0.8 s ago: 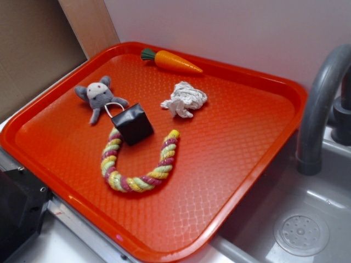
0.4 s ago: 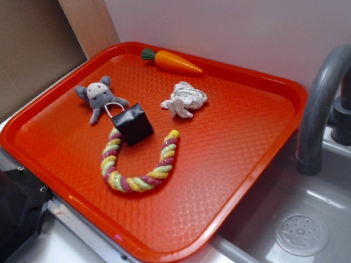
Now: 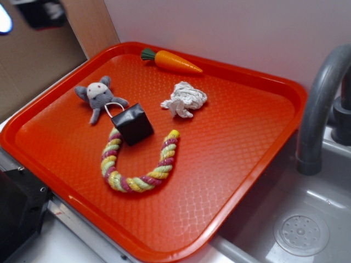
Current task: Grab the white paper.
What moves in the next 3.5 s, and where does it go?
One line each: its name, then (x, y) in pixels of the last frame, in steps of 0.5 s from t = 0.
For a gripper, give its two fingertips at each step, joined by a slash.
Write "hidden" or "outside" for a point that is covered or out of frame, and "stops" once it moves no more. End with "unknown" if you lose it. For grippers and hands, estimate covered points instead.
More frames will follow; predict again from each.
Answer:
crumpled white paper: (184, 100) (184, 100) (184, 100) (184, 100) (186, 97) (187, 93) (163, 84) (139, 32)
robot's right gripper: (4, 26)/(47, 21) (93, 51)/(141, 36) (147, 64)/(191, 53) (162, 85)/(204, 81) (173, 96)/(213, 92) (182, 97)/(213, 94) (166, 85)/(189, 86) (145, 24)/(164, 24)

